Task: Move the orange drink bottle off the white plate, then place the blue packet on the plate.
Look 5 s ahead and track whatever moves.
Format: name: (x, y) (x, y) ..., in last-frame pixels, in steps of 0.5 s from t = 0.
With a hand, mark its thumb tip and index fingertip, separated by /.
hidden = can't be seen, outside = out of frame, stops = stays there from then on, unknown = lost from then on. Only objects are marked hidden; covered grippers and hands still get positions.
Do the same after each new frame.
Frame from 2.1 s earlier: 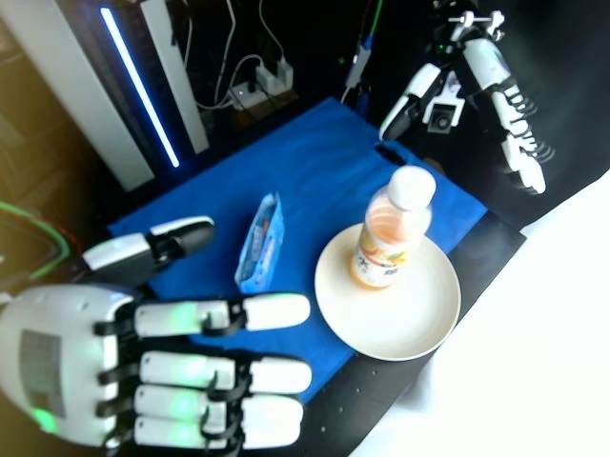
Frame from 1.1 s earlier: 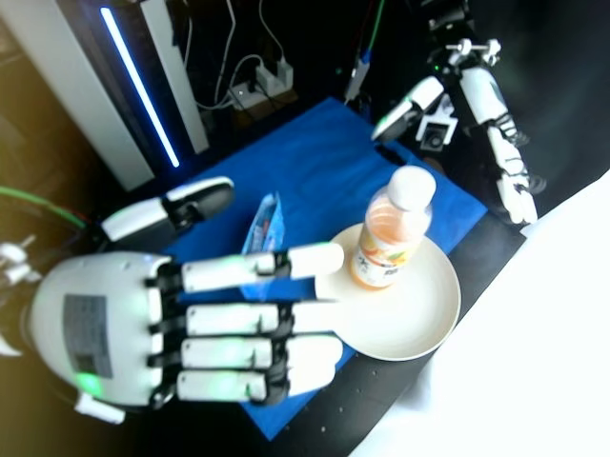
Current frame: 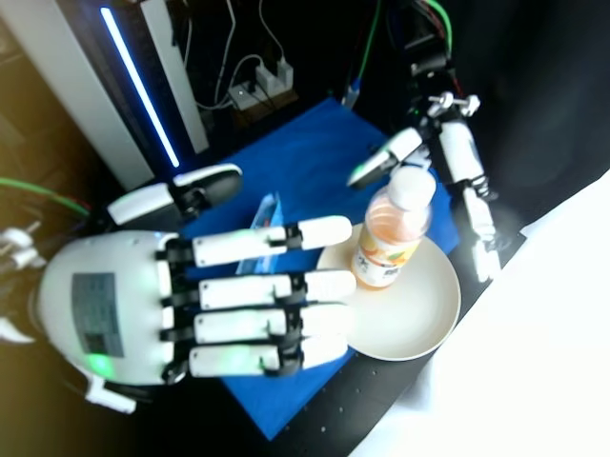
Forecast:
orange drink bottle: (392, 229) (392, 229) (392, 229) (393, 229) (388, 222) (393, 180) (398, 139) (396, 134) (392, 134) (388, 137) (381, 144)
left robot hand: (240, 176)/(350, 228) (242, 174)/(349, 223) (242, 173)/(349, 224) (244, 167)/(354, 222) (244, 166)/(354, 224) (244, 165)/(354, 222) (243, 163)/(355, 221) (243, 162)/(355, 220) (249, 163)/(359, 216) (255, 164)/(364, 211) (257, 163)/(365, 209)
right robot hand: (350, 184)/(484, 279) (342, 198)/(470, 292) (339, 207)/(458, 297) (346, 218)/(421, 293) (339, 214)/(387, 270) (344, 178)/(391, 232) (348, 143)/(395, 194) (350, 136)/(393, 183) (349, 135)/(391, 181) (347, 137)/(387, 183) (343, 143)/(381, 189)

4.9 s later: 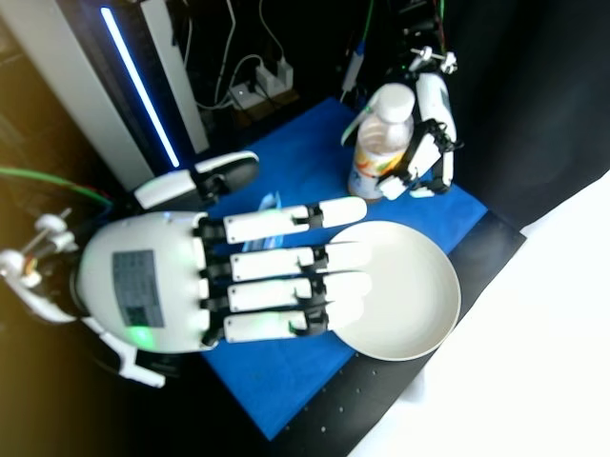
left robot hand: (257, 163)/(365, 208) (256, 163)/(365, 211) (257, 163)/(365, 209) (258, 162)/(366, 209) (255, 166)/(363, 208) (246, 177)/(357, 208) (236, 188)/(344, 217) (224, 200)/(326, 233) (231, 219)/(318, 247) (242, 238)/(308, 258) (253, 244)/(294, 255)
right robot hand: (343, 143)/(381, 189) (341, 144)/(378, 189) (342, 145)/(397, 201) (342, 141)/(424, 206) (344, 126)/(451, 195) (359, 107)/(484, 171) (368, 99)/(503, 158) (372, 97)/(511, 153) (372, 96)/(512, 154) (371, 96)/(510, 156) (369, 99)/(506, 159)

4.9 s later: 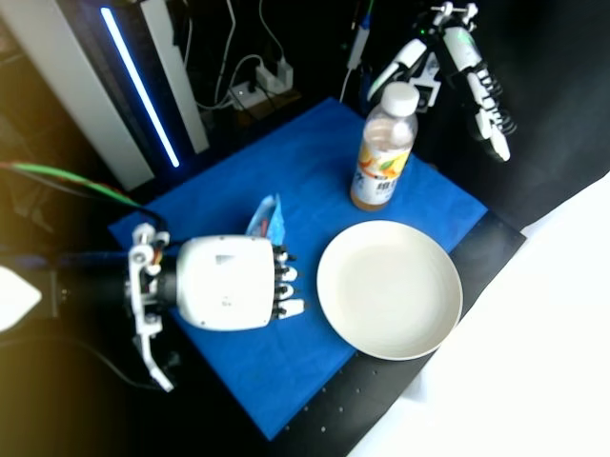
blue packet: (261, 249) (289, 234) (331, 232) (364, 241) (385, 254) (391, 271) (388, 276) stops
left robot hand: (248, 248)/(288, 259) (272, 231)/(319, 238) (314, 230)/(356, 237) (347, 240)/(389, 248) (368, 253)/(411, 262) (375, 268)/(418, 278) (371, 272)/(415, 284) (364, 264)/(436, 285) (350, 240)/(486, 277) (329, 209)/(483, 240) (307, 171)/(482, 189)
right robot hand: (369, 99)/(506, 159) (369, 100)/(503, 160) (365, 104)/(495, 164) (357, 100)/(487, 166) (354, 98)/(485, 164) (343, 89)/(479, 165) (340, 88)/(474, 164) (337, 88)/(471, 164) (338, 87)/(470, 165) (345, 84)/(475, 161) (353, 81)/(483, 154)

